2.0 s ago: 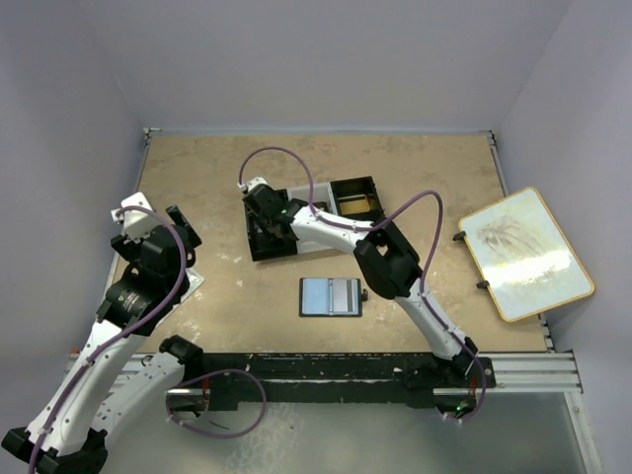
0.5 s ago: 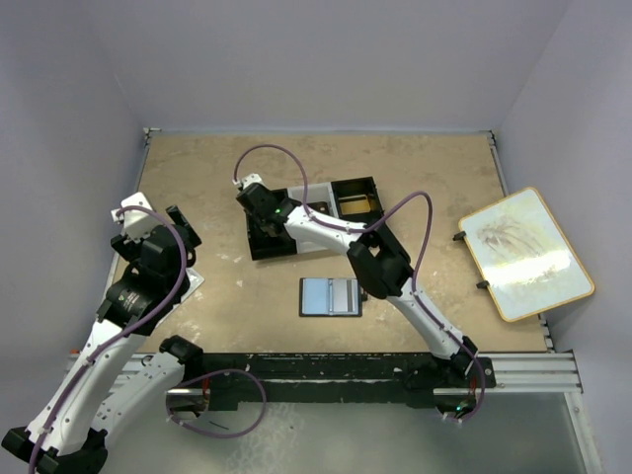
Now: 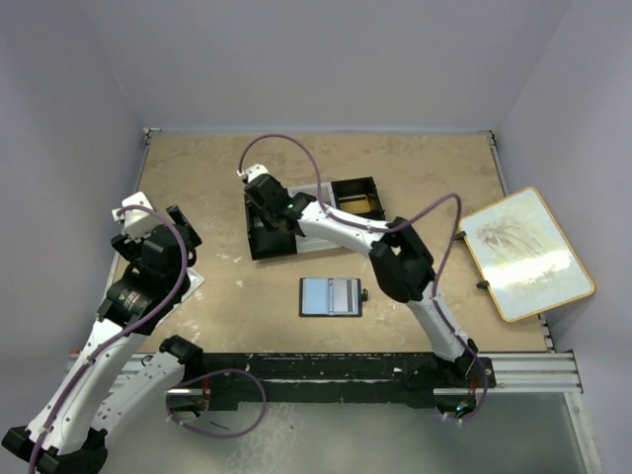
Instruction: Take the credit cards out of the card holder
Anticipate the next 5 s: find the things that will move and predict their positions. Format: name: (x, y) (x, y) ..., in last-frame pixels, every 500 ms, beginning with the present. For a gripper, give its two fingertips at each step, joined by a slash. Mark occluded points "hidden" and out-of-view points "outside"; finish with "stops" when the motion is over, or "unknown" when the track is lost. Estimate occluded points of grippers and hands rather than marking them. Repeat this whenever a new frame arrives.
black card holder with blue sleeves: (331, 297) (331, 297) (331, 297) (331, 298) (334, 306) (334, 309) (332, 310) (334, 310) (339, 312) stops
silver credit card with black stripe: (345, 296) (345, 296) (345, 296) (344, 296) (343, 295) (341, 296) (340, 298) (336, 297) (332, 300) stops
left gripper: (173, 207)/(117, 240) (221, 213)/(191, 224) (269, 257)/(255, 247) (314, 313)/(312, 285) (335, 338)/(325, 312) (341, 346)/(323, 316) (328, 320)/(313, 293) (332, 320)/(319, 294) (343, 340)/(328, 311) (325, 311)/(314, 286) (331, 303)/(320, 282)
right gripper: (260, 220)/(275, 215) (328, 273)/(333, 254) (351, 288)/(353, 266) (353, 286)/(355, 268) (335, 277)/(340, 263) (337, 260)/(345, 246) (359, 294)/(368, 282) (346, 294)/(357, 281) (332, 278)/(342, 266) (342, 291)/(352, 284) (341, 293)/(350, 287)

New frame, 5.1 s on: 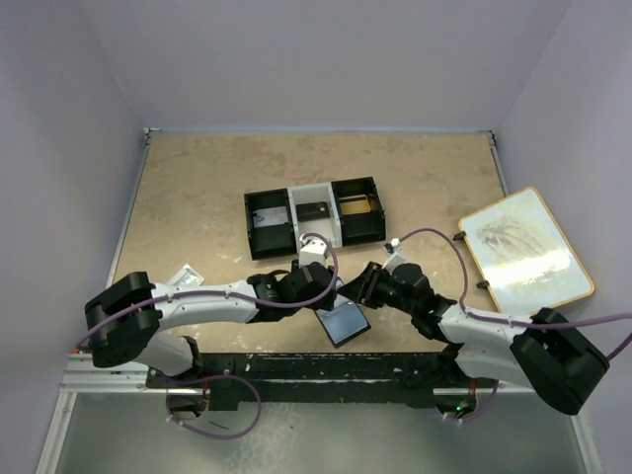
right gripper: (341, 293)/(350, 287) (338, 300)/(345, 292) (337, 298)/(344, 291) (337, 303)/(343, 296) (336, 302)/(342, 296) (339, 303)/(344, 298) (343, 304)/(347, 299) (346, 305)/(349, 300) (345, 304)/(348, 299) (343, 303)/(346, 298) (340, 302)/(343, 298)

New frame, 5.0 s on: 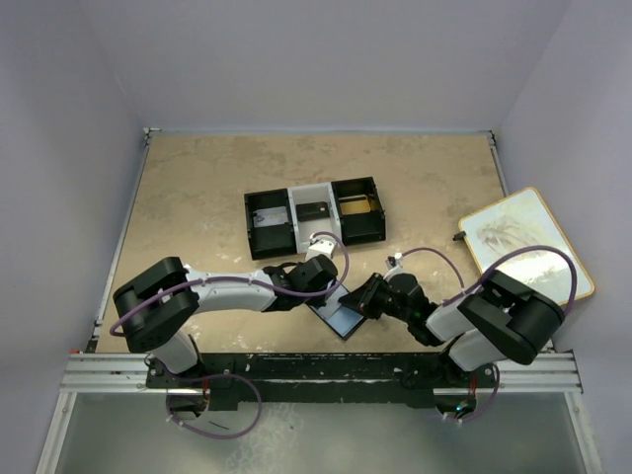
silver credit card with black stripe: (329, 299) (330, 300) (333, 303) (334, 303) (336, 302) (338, 301) (343, 299) (349, 299) (346, 280) (335, 259) (306, 234)
left gripper: (324, 298)/(316, 291) (322, 299)/(314, 292) (322, 299)/(314, 292) (322, 299)/(314, 292) (322, 299)/(314, 292) (320, 299)/(313, 292) (317, 301)/(311, 293) (315, 298)/(309, 286) (286, 263)/(260, 250) (241, 216)/(186, 213) (215, 209)/(153, 223)
right gripper: (340, 302)/(343, 298) (343, 305)/(345, 301) (346, 305)/(348, 301) (338, 306)/(341, 301) (337, 303)/(340, 299) (337, 303)/(340, 299) (342, 302)/(345, 298) (349, 301)/(351, 298) (346, 285)/(348, 281) (335, 265)/(338, 261) (309, 241)/(312, 237)

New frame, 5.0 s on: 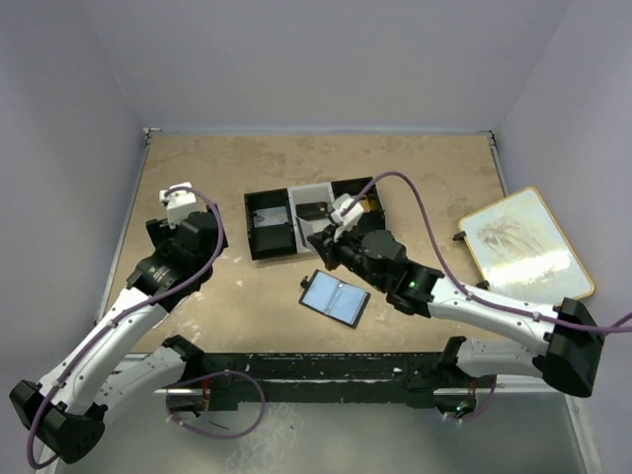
black card holder with blue sleeves: (334, 298) (334, 298) (334, 298) (334, 298) (334, 298) (334, 298) (334, 298) (334, 298) (331, 297) (326, 295) (320, 293)
silver credit card with black stripe: (305, 233) hidden hidden hidden hidden hidden (272, 216) stops
left gripper: (214, 208)/(152, 223) (194, 205)/(131, 233) (183, 207)/(121, 238) (177, 208)/(114, 242) (170, 210)/(109, 246) (172, 209)/(111, 244) (180, 213)/(121, 241) (239, 247)/(200, 246) (299, 283)/(281, 258) (303, 290)/(290, 268) (308, 297)/(298, 277)
right gripper: (308, 240)/(311, 236) (270, 228)/(274, 223) (265, 232)/(269, 227) (267, 230)/(271, 225) (267, 228)/(273, 222) (263, 223)/(274, 216) (292, 237)/(300, 220) (337, 275)/(342, 254) (349, 294)/(356, 279) (349, 294)/(354, 282) (348, 295)/(352, 285)

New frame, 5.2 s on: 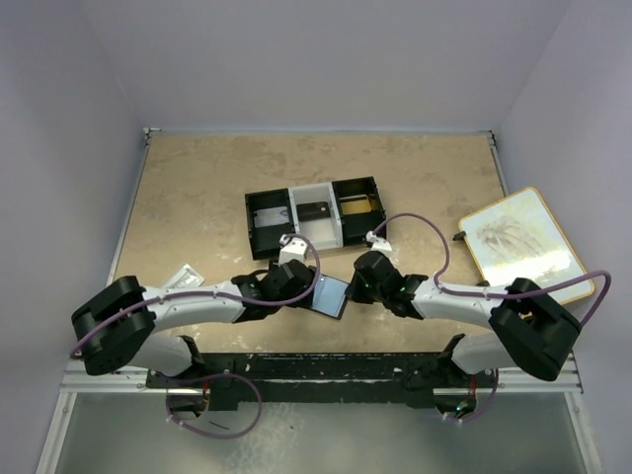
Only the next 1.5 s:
left gripper: (309, 299)/(301, 280) (306, 299)/(300, 283) (301, 296)/(292, 277) (269, 255)/(229, 252)
right gripper: (348, 295)/(352, 286) (347, 294)/(351, 285) (350, 286)/(355, 268) (375, 269)/(377, 243)

